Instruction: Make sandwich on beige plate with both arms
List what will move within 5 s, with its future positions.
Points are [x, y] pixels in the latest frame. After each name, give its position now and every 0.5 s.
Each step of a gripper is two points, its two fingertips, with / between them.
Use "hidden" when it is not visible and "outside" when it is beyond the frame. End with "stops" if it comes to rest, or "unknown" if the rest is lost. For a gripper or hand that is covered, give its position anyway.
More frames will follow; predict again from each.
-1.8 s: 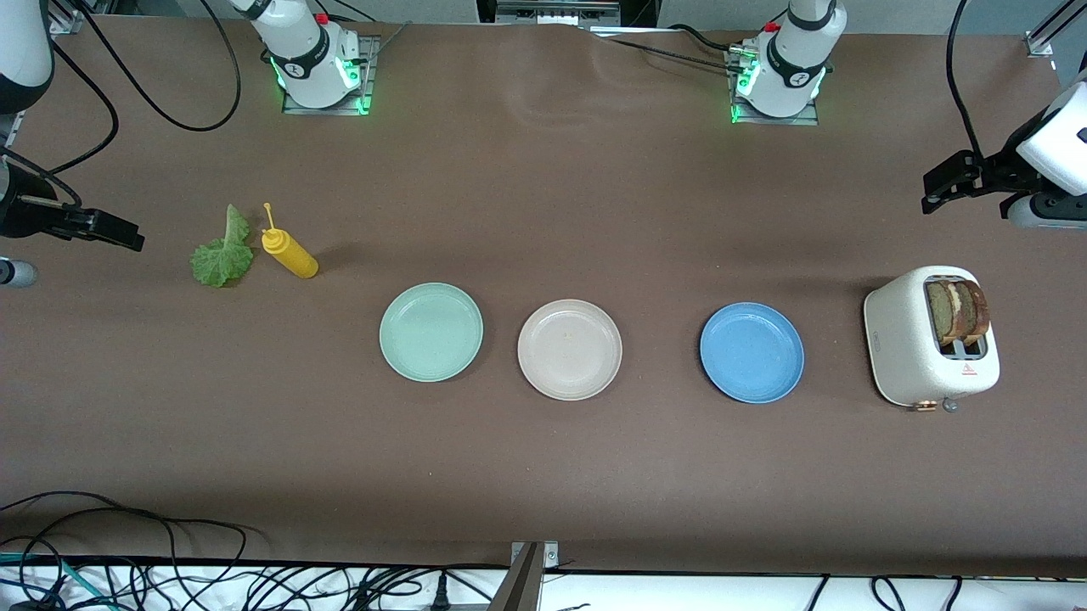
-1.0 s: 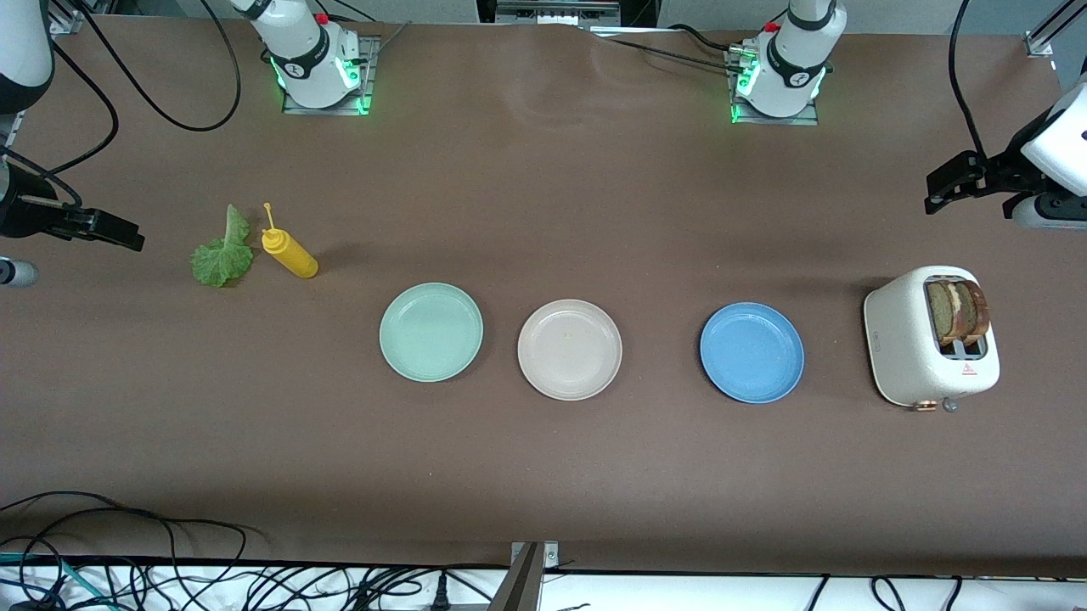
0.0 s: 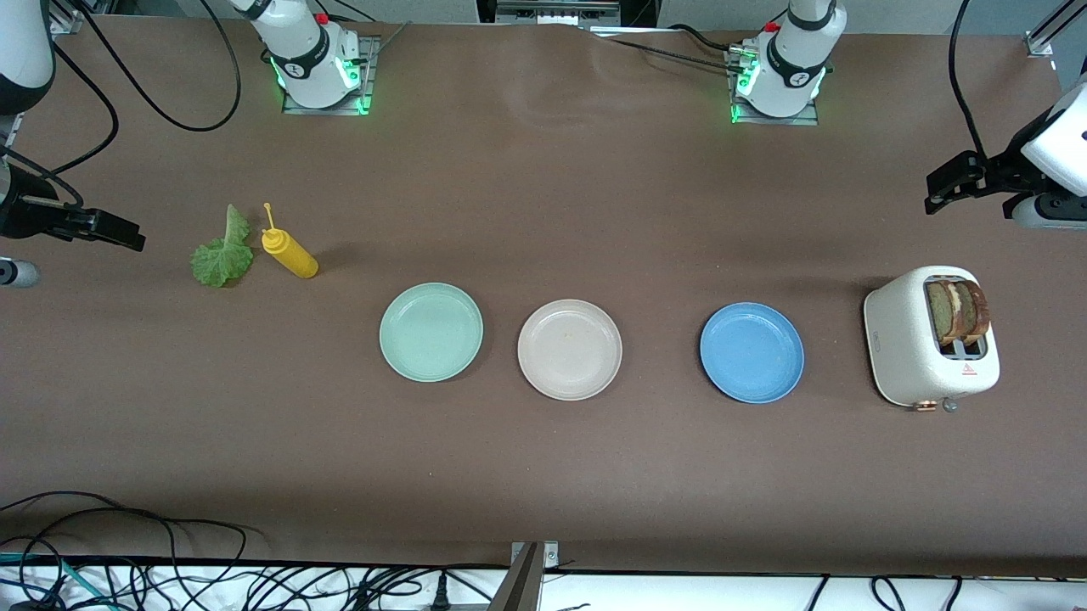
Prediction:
robot's left gripper: [930, 207]/[1003, 211] [930, 207]/[1003, 211] [930, 207]/[1003, 211] [930, 207]/[1003, 211] [930, 207]/[1003, 211] [930, 207]/[1003, 211] [930, 207]/[1003, 211] [934, 208]/[1006, 211] [941, 211]/[1013, 213] [944, 233]/[1011, 232] [956, 254]/[1020, 250]

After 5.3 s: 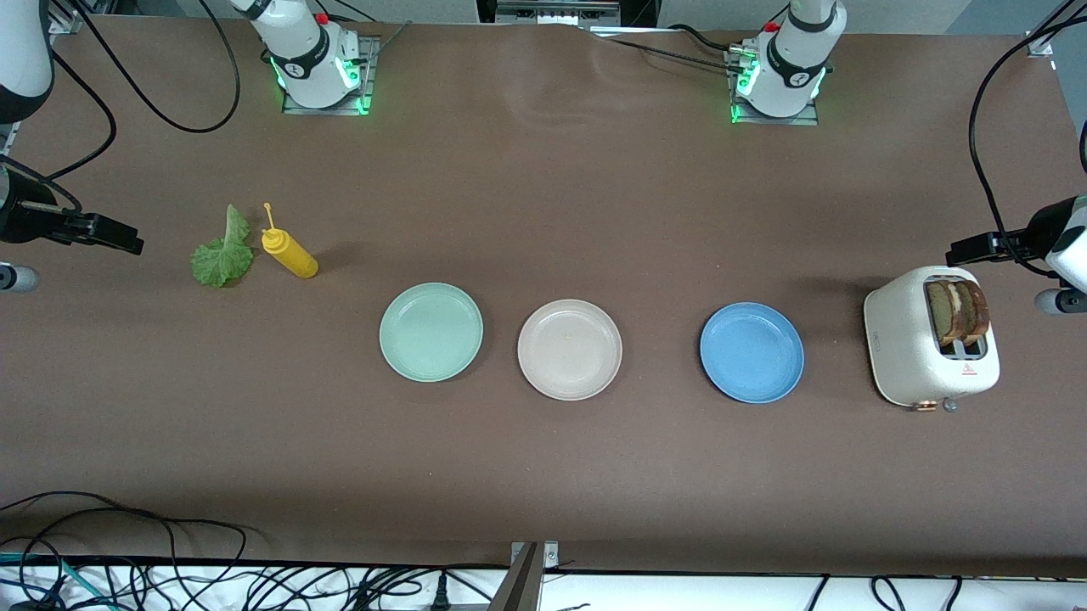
bread slice: [939, 317] [939, 317] [939, 317] [939, 317] [939, 317] [939, 317] [939, 317] [939, 317] [940, 317] [947, 307] [963, 290]
robot's left gripper: [951, 259]/[1014, 255] [953, 274]/[1014, 269] [939, 302]/[995, 297] [922, 316]/[975, 312] [925, 313]/[976, 309] [925, 312]/[976, 309] [918, 313]/[967, 308] [922, 309]/[949, 307] [934, 305]/[940, 304] [955, 294]/[960, 293] [983, 275]/[988, 274]

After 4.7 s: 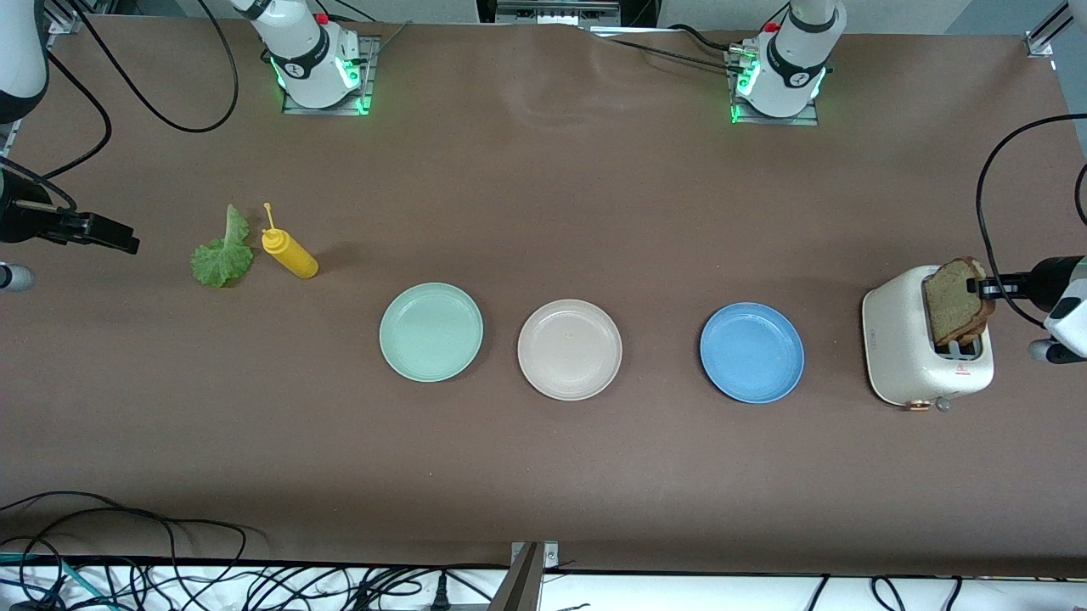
bread slice: [953, 300] [971, 282] [959, 285] [888, 302] [761, 315] [634, 319] [572, 324] [558, 330] [554, 334] [555, 335] [562, 340]
robot's left gripper: [971, 284]/[976, 284] [993, 266]/[998, 265] [983, 268]/[988, 268] [912, 283]/[916, 283] [774, 297]/[778, 297] [631, 299]/[634, 299] [580, 307]/[583, 308] [565, 315]/[569, 315] [564, 317]/[567, 318] [566, 320]/[570, 320] [576, 333]/[590, 333]

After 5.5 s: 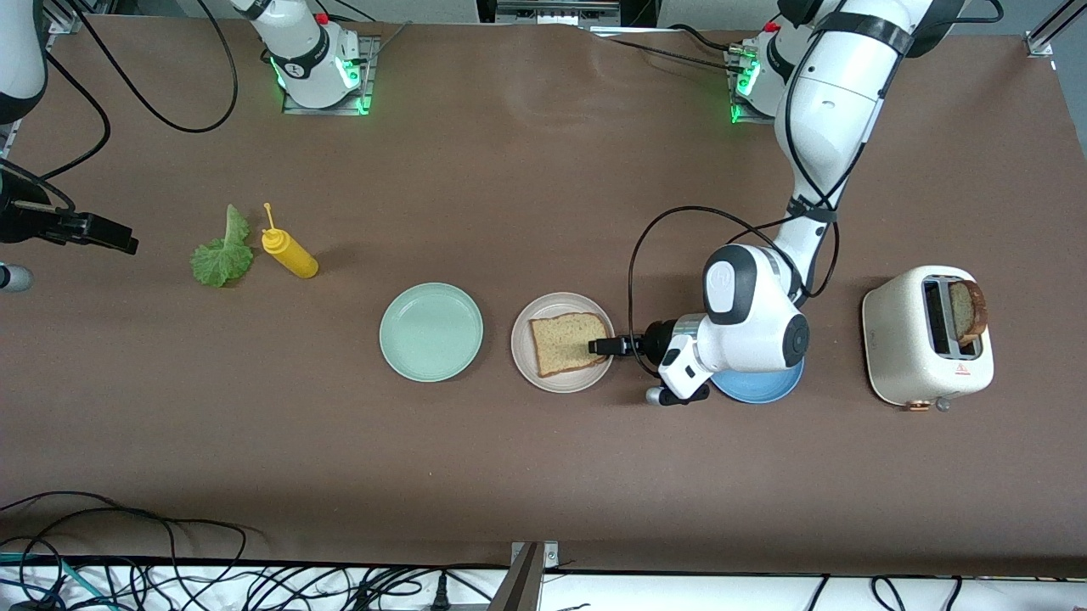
green lettuce leaf: [224, 253] [224, 253] [224, 253] [224, 253] [224, 253] [224, 253] [224, 251] [219, 250] [201, 255] [185, 262] [224, 279]
robot's left gripper: [590, 347]/[624, 345] [662, 377]/[702, 379] [825, 331]/[876, 335] [932, 231]/[996, 232] [954, 195]/[1021, 194] stops
robot's right gripper: [68, 239]/[132, 248] [80, 240]/[143, 248] [115, 247]/[172, 255] [143, 244]/[192, 255] [184, 239]/[226, 250] [188, 231]/[228, 243] [189, 234]/[229, 245] [205, 239]/[225, 245] [201, 244]/[204, 245] [171, 243]/[174, 243] [204, 253]/[207, 253]

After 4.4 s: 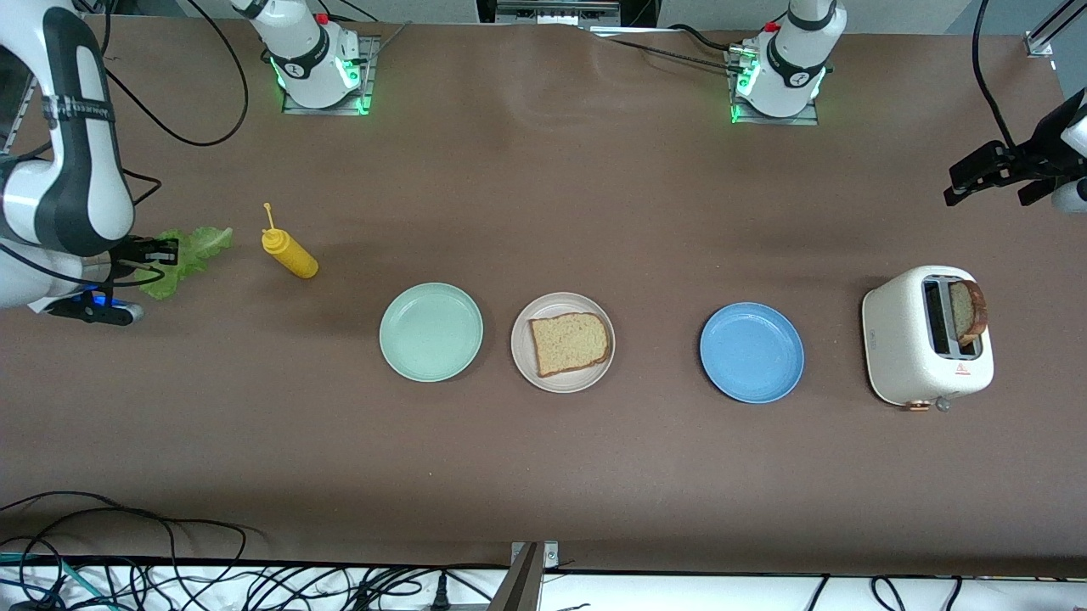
green lettuce leaf: [180, 260] [220, 277] [297, 308] [421, 357] [490, 386] [512, 394] [534, 400] [557, 390] [574, 363] [572, 339] [569, 339]
robot's right gripper: [172, 243]/[175, 244] [197, 251]/[199, 251] [290, 286]/[292, 286] [421, 342]/[423, 341] [503, 366]/[505, 366] [518, 377]/[520, 377] [532, 389]/[534, 389] [561, 378]/[563, 378] [572, 350]/[574, 350] [571, 325]/[573, 325] [564, 325]/[579, 327]

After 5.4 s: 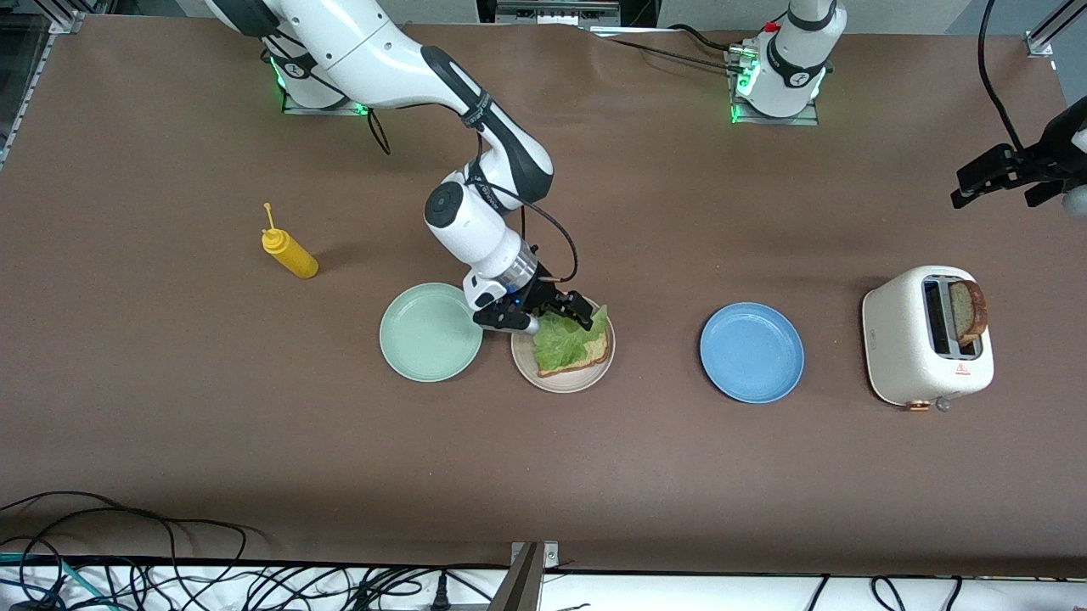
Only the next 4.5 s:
robot's right gripper: [554, 322]/[588, 326] [565, 319]/[599, 327] [558, 320]/[594, 335] [489, 329]/[529, 347] [344, 320]/[392, 328] [226, 299]/[281, 297] [178, 295]/[232, 290] [161, 293]/[216, 288] [171, 294]/[213, 281] [204, 273]/[232, 245]

